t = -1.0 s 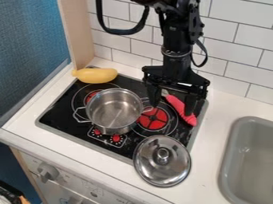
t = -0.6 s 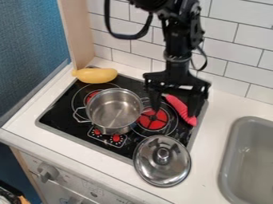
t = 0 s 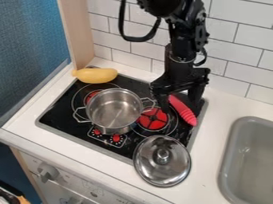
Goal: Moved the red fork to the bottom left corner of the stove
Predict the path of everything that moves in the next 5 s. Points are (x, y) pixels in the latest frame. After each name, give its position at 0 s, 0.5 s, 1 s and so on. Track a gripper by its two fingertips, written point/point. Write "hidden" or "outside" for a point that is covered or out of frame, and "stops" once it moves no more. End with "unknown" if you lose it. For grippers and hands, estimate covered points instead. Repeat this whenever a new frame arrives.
red-handled fork: (175, 103) (175, 103) (183, 103) (182, 93) (145, 78) (83, 90) (59, 100) (54, 111) (52, 117) (46, 122) (46, 122)
black robot gripper: (165, 112)/(195, 106) (173, 118)/(196, 108) (182, 116)/(195, 109) (178, 104)/(192, 98) (137, 88)/(153, 86) (74, 101)/(93, 102) (49, 111)/(68, 112) (46, 121)/(64, 120) (41, 122)/(66, 116) (36, 109)/(71, 100) (49, 86)/(84, 83)

